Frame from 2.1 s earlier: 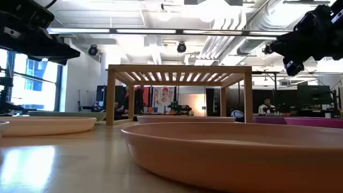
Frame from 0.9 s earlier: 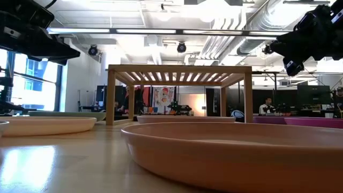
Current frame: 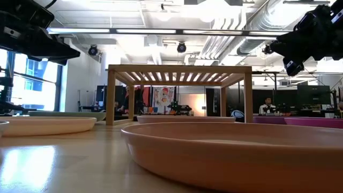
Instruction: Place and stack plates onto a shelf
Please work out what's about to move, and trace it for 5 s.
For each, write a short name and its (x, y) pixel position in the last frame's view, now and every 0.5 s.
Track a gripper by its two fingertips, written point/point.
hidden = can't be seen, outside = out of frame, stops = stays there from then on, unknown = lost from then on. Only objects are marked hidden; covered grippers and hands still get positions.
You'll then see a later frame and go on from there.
robot's left gripper: (79, 53)/(77, 53) (80, 50)/(78, 49) (81, 49)/(80, 47) (87, 29)/(86, 26) (88, 15)/(87, 12) (88, 17)/(87, 14) (89, 18)/(88, 15) (89, 18)/(88, 15) (89, 23)/(88, 20) (87, 25)/(86, 22) (87, 30)/(86, 27)
robot's right gripper: (277, 40)/(272, 47) (277, 40)/(272, 47) (277, 40)/(272, 47) (276, 39)/(272, 47) (274, 36)/(270, 44) outside outside (208, 15)/(207, 21) (198, 42)/(195, 48) (203, 88)/(199, 92) (205, 118)/(202, 117)

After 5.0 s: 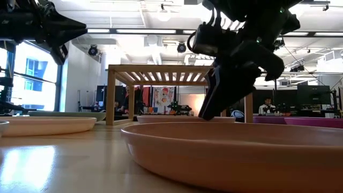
pink plate: (186, 121) (187, 121) (189, 121) (189, 118) (180, 99) (161, 56) (166, 23) (190, 35) (208, 51) (211, 55) (212, 59)
robot's right gripper: (205, 118)/(202, 117) (209, 125)/(205, 124) (207, 128)/(205, 126) (209, 128)/(209, 128) (187, 89)/(187, 89) (162, 19)/(162, 19) outside (188, 35)/(188, 35) (195, 45)/(195, 45) (197, 49)/(197, 49) (196, 55)/(196, 55)

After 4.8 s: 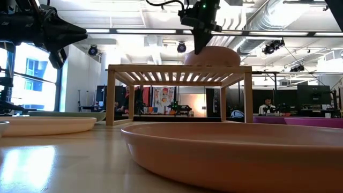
robot's left gripper: (87, 35)/(86, 32) (87, 35)/(86, 32) (87, 35)/(86, 32) (87, 35)/(86, 32) (75, 46)/(75, 44) (70, 62)/(70, 61) (66, 90)/(66, 90) (67, 94)/(66, 94) (70, 106)/(70, 106) (68, 114)/(68, 115) (71, 112)/(72, 112)
robot's right gripper: (197, 54)/(197, 54) (196, 56)/(196, 56) (196, 61)/(196, 61) (193, 59)/(195, 60) (183, 29)/(185, 31) (182, 20)/(184, 23) (182, 20)/(184, 23) (182, 20)/(184, 23) (182, 20)/(184, 22) stops

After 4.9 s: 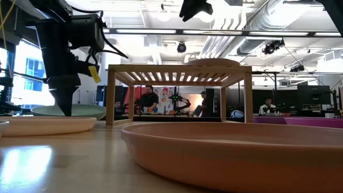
green plate: (69, 113) (68, 115) (67, 116) (65, 116) (63, 103) (76, 79) (99, 56) (123, 33) (137, 34) (149, 25) (152, 22)
robot's left gripper: (69, 113)/(69, 114) (73, 110)/(74, 111) (72, 115)/(73, 116) (71, 116)/(71, 117) (72, 103)/(72, 103) (80, 71)/(80, 71) (101, 41)/(101, 41) (106, 30)/(106, 30) (117, 35)/(117, 35) (126, 27)/(126, 27) (128, 25)/(128, 25)
robot's right gripper: (181, 17)/(183, 20) (181, 17)/(183, 20) (181, 17)/(183, 20) (181, 17)/(183, 20) (180, 16)/(183, 19) (179, 13)/(181, 16) (181, 16)/(183, 19) (181, 16)/(184, 19) (177, 9)/(181, 13) (177, 7)/(181, 11) (179, 9)/(183, 13)

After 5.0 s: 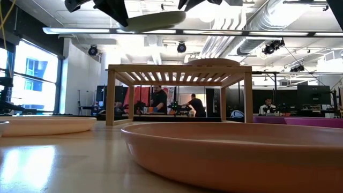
green plate: (152, 22) (151, 21) (151, 21) (154, 21) (158, 20) (162, 22) (177, 31) (195, 40) (205, 49) (209, 58) (210, 60)
robot's left gripper: (128, 25)/(128, 25) (128, 25)/(128, 25) (128, 26)/(128, 26) (132, 23)/(132, 23) (132, 23)/(132, 23) (132, 23)/(129, 25) (130, 24)/(127, 26) (126, 27)/(123, 28) (126, 28)/(125, 28) (127, 33)/(126, 34) (128, 35)/(127, 36)
robot's right gripper: (179, 9)/(183, 13) (178, 9)/(182, 12) (180, 10)/(184, 13) (182, 16)/(186, 19) (184, 17)/(184, 17) (187, 18)/(187, 18) (200, 26)/(200, 26) (212, 38)/(212, 38) (221, 52)/(221, 52) (223, 65)/(223, 65) (224, 67)/(224, 67)

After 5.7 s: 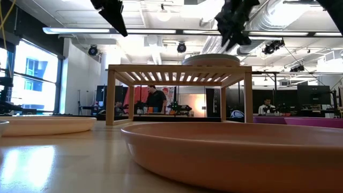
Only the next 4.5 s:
magenta plate: (331, 124) (331, 124) (331, 124) (331, 124) (331, 124) (333, 123) (335, 123) (338, 119) (330, 91) (317, 51)
robot's left gripper: (127, 36)/(127, 36) (105, 44)/(104, 45) (96, 45)/(95, 46) (97, 46)/(96, 46) stops
robot's right gripper: (221, 47)/(224, 51) (214, 21)/(217, 25) (227, 14)/(231, 19) (284, 35)/(291, 37) (325, 90)/(333, 90) (336, 121)/outside outside outside (321, 75)/(321, 75) (275, 32)/(275, 32)

